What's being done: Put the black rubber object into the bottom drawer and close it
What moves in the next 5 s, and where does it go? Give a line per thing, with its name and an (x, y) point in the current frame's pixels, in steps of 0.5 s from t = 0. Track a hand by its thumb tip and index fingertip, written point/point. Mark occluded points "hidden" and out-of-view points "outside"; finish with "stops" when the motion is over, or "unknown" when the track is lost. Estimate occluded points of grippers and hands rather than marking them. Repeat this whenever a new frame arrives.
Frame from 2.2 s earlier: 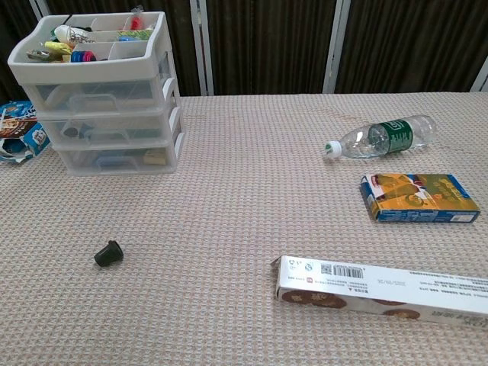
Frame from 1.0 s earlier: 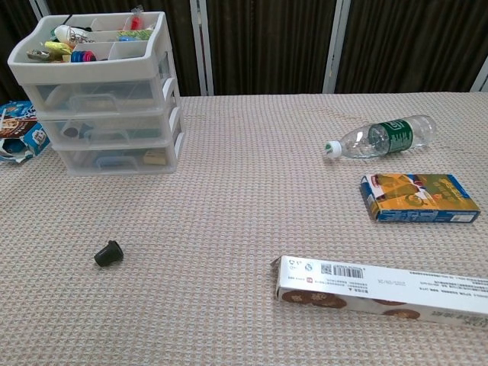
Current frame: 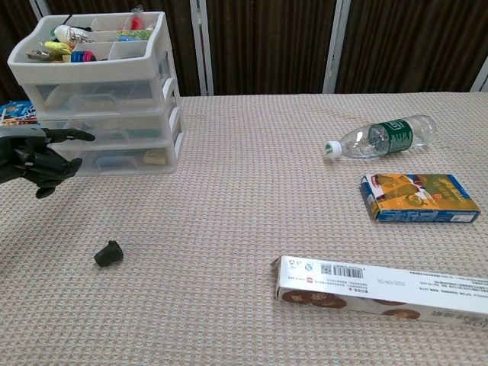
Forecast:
clear plastic drawer: (112, 126) (112, 126) (112, 126) (114, 126) (115, 126) (114, 127) (114, 127) (114, 127) (114, 128) (109, 135) (100, 145)
five-fingered robot hand: (81, 160)/(95, 138) (102, 153)/(114, 137) (114, 154)/(121, 141) (125, 153)/(131, 142) (120, 156)/(132, 146) (102, 161)/(120, 148) (67, 144)/(91, 122) (54, 138)/(80, 117) (55, 144)/(78, 127) (52, 142)/(71, 139) (45, 144)/(59, 156)

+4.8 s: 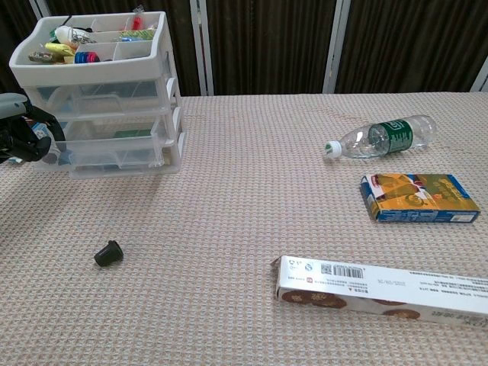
black rubber cap: (109, 254) (109, 254) (109, 254) (109, 254) (109, 254) (109, 254) (109, 254) (109, 254) (109, 254) (104, 256) (100, 216)
clear plastic drawer: (103, 141) (96, 150) (94, 157) stops
five-fingered robot hand: (49, 138)/(63, 149) (38, 153)/(53, 166) (32, 161)/(51, 163) (21, 185)/(46, 125) (27, 201)/(66, 146) (64, 259)/(110, 210) (79, 261)/(131, 219) (82, 266)/(128, 230) (91, 270)/(117, 244) (91, 264)/(110, 246) (86, 224)/(105, 204)

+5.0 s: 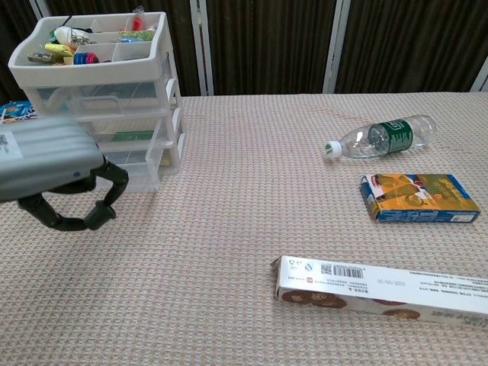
black rubber cap: (100, 216) (96, 148) (94, 144) (101, 164) (98, 165) (97, 165) (102, 161) (102, 151) (95, 147) (89, 145) (91, 137)
clear plastic drawer: (93, 157) (93, 157) (93, 157) (93, 157) (93, 157) (93, 157) (99, 151) (101, 141) (95, 138) (92, 138) (93, 133)
five-fingered robot hand: (86, 224)/(105, 204) (86, 158)/(99, 137) (80, 142)/(99, 119) (71, 130)/(112, 102) (27, 149)/(71, 143) (33, 180)/(93, 176) (33, 175)/(92, 172) (28, 159)/(80, 156) (18, 145)/(59, 155) (11, 140)/(45, 153) (11, 136)/(47, 134)

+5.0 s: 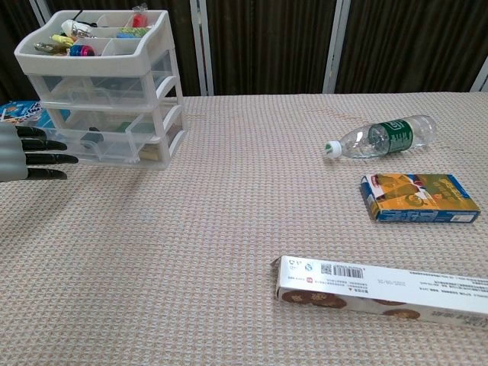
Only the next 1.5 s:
black rubber cap: (91, 137) (100, 130) (104, 120) (107, 120)
clear plastic drawer: (93, 133) (100, 127) (112, 120) (113, 120)
five-fingered robot hand: (11, 136)/(47, 134) (27, 137)/(72, 133) (38, 126)/(82, 115) (38, 121)/(80, 110)

